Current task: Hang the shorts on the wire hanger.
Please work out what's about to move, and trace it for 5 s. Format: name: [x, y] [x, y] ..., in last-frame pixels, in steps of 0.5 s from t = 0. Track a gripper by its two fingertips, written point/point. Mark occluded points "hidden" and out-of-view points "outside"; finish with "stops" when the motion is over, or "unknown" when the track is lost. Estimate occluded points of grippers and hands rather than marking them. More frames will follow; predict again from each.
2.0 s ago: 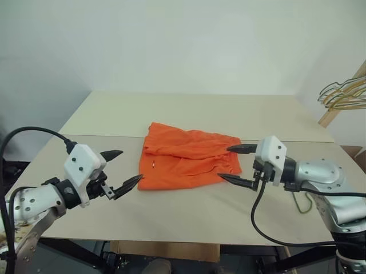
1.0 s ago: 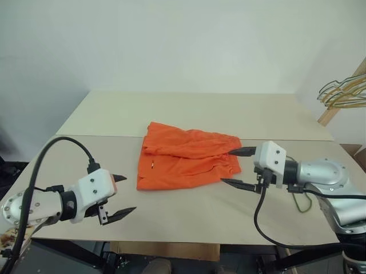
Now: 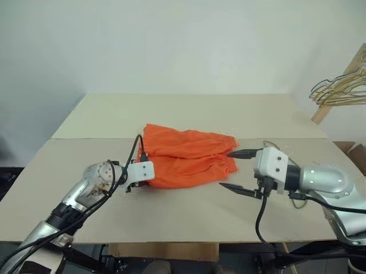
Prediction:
orange shorts: [184, 158] [175, 156] [172, 155] [170, 158] [170, 165] [166, 137] [164, 143] [162, 148] [158, 167] [165, 184] [170, 190]
wire hanger: [293, 170] [276, 164] [273, 163] [271, 163] [272, 163] [273, 165] [268, 163] [263, 161] [267, 163] [269, 165] [273, 166]
left gripper: [144, 173]/[149, 183] [142, 172]/[144, 175] [139, 166]/[140, 169] [133, 172]/[134, 175] [125, 175]/[125, 178] [138, 120]/[139, 122] [127, 147]/[127, 150] [115, 174]/[116, 177] [116, 214]/[116, 218] [134, 238]/[132, 247] [135, 213]/[134, 231]
right gripper: [226, 155]/[219, 183] [226, 160]/[225, 183] [214, 153]/[215, 173] [212, 167]/[213, 171] [221, 167]/[221, 171] [212, 116]/[212, 119] [211, 133]/[211, 137] [210, 150]/[211, 154] [214, 172]/[216, 177] [227, 188]/[230, 196] [239, 186]/[241, 202]

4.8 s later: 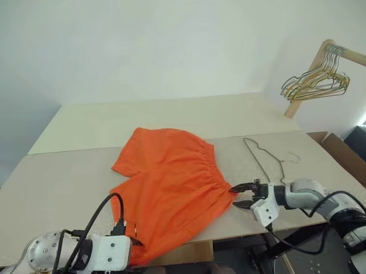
orange shorts: [168, 191] [173, 190] [171, 190] [169, 191] [164, 191] [162, 191] [161, 192] [155, 193] [149, 193] stops
wire hanger: [271, 166] [278, 168] [277, 166] [274, 164] [266, 161] [265, 160] [260, 133] [241, 109] [214, 117] [212, 118] [209, 119]
left gripper: [143, 245]/[137, 261] [124, 166]/[129, 185] [145, 138]/[152, 155] [165, 120]/[174, 136] [176, 133]/[182, 150] [177, 134]/[183, 151] [178, 118]/[185, 134] [176, 102]/[184, 121] [173, 110]/[178, 136] [171, 126]/[175, 149] [172, 136]/[174, 152]
right gripper: [229, 190]/[233, 203] [254, 180]/[253, 201] [268, 168]/[270, 180] [277, 164]/[281, 169] [274, 178]/[276, 182] [276, 176]/[278, 179] [279, 156]/[279, 159] [274, 127]/[273, 131] [262, 110]/[260, 113] [259, 108]/[257, 111] [257, 107]/[256, 110]

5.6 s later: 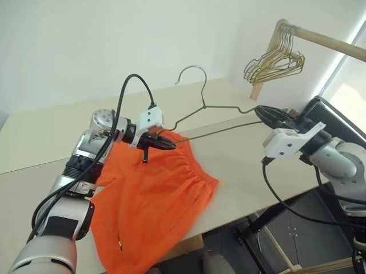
orange shorts: [146, 195] [145, 195] [153, 193] [161, 189] [162, 189] [163, 189] [163, 190] stops
wire hanger: [208, 119] [203, 121] [199, 136] [198, 138] [200, 140] [200, 142] [244, 153] [253, 165] [249, 172] [249, 175] [238, 173]
left gripper: [175, 145]/[176, 148] [170, 142]/[170, 144] [164, 152]/[164, 155] [162, 154]/[162, 157] [164, 154]/[164, 158] [168, 151]/[166, 160] [157, 129]/[163, 153] [171, 139]/[176, 168] [171, 146]/[175, 176] [166, 151]/[170, 182] [162, 152]/[166, 183]
right gripper: [256, 106]/[254, 109] [262, 119]/[252, 143] [246, 127]/[238, 153] [233, 141]/[228, 162] [232, 148]/[230, 160] [230, 160]/[229, 163] [263, 189]/[263, 191] [261, 205]/[260, 207] [257, 211]/[256, 213] [259, 214]/[259, 216] [246, 208]/[246, 211]

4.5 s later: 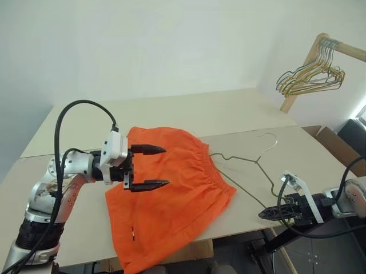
orange shorts: [165, 193] [164, 192] [164, 192] [163, 192] [160, 191] [160, 190] [154, 191] [146, 195] [143, 198] stops
wire hanger: [249, 175] [238, 173] [230, 170] [225, 166] [220, 164] [219, 156] [198, 148] [181, 147] [177, 152] [175, 154] [172, 154]
left gripper: [166, 151]/[170, 182] [162, 152]/[166, 183] [163, 152]/[166, 184] [163, 152]/[166, 184] [162, 152]/[166, 184] [161, 152]/[165, 184] [159, 123]/[162, 156] [156, 123]/[151, 153] [153, 141]/[146, 162] [148, 150]/[147, 157] [146, 151]/[146, 154]
right gripper: [259, 214]/[259, 216] [246, 208]/[246, 211] [237, 204]/[237, 207] [232, 199]/[232, 201] [228, 197]/[228, 199] [225, 188]/[225, 190] [214, 177]/[214, 179] [207, 174]/[207, 176] [207, 175]/[207, 178] [209, 171]/[208, 175] [236, 159]/[226, 175]

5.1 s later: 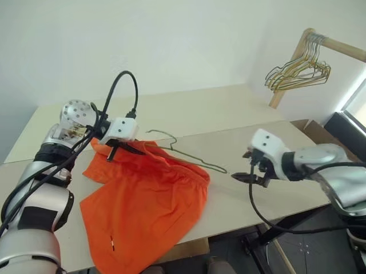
orange shorts: [143, 200] [141, 199] [142, 199] [142, 199] [158, 201] [164, 203] [166, 203] [167, 202] [170, 201] stops
wire hanger: [172, 154] [173, 147] [173, 146] [173, 144] [161, 154] [160, 161] [166, 162] [171, 160] [175, 159] [177, 160] [180, 159]
left gripper: [145, 151]/[145, 154] [146, 149]/[146, 152] [146, 148]/[146, 151] [146, 147]/[146, 150] [137, 155]/[137, 158] [134, 160]/[134, 163] [140, 162]/[140, 165] [145, 160]/[145, 164] [149, 158]/[149, 161] [152, 158]/[152, 162] [153, 160]/[153, 163]
right gripper: [242, 156]/[231, 175] [237, 176]/[223, 192] [207, 182]/[193, 195] [194, 187]/[193, 190] [212, 180]/[212, 183] [217, 178]/[217, 180] [219, 171]/[217, 181] [221, 164]/[214, 184] [218, 156]/[211, 175] [213, 164]/[206, 186] [208, 170]/[206, 177]

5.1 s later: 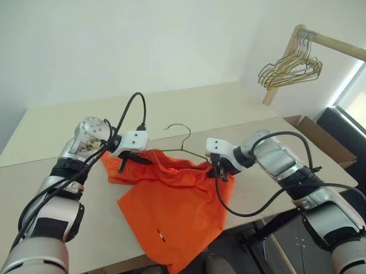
orange shorts: [172, 201] [185, 200] [200, 198] [223, 191] [274, 165] [316, 163] [332, 172] [349, 175] [356, 183] [359, 188] [361, 191]
wire hanger: [181, 158] [203, 156] [230, 153] [266, 145] [323, 124] hidden hidden hidden hidden hidden hidden
left gripper: [153, 160]/[153, 164] [150, 138]/[152, 149] [146, 110]/[151, 130] [148, 85]/[156, 112] [170, 74]/[180, 102] [171, 75]/[181, 103] [171, 75]/[181, 105] [170, 76]/[180, 106] [170, 79]/[179, 109] stops
right gripper: [208, 171]/[206, 175] [222, 177]/[221, 180] [240, 184]/[239, 187] [262, 184]/[261, 187] [305, 159]/[304, 162] [345, 152]/[345, 155] [359, 158]/[359, 161] outside outside outside outside

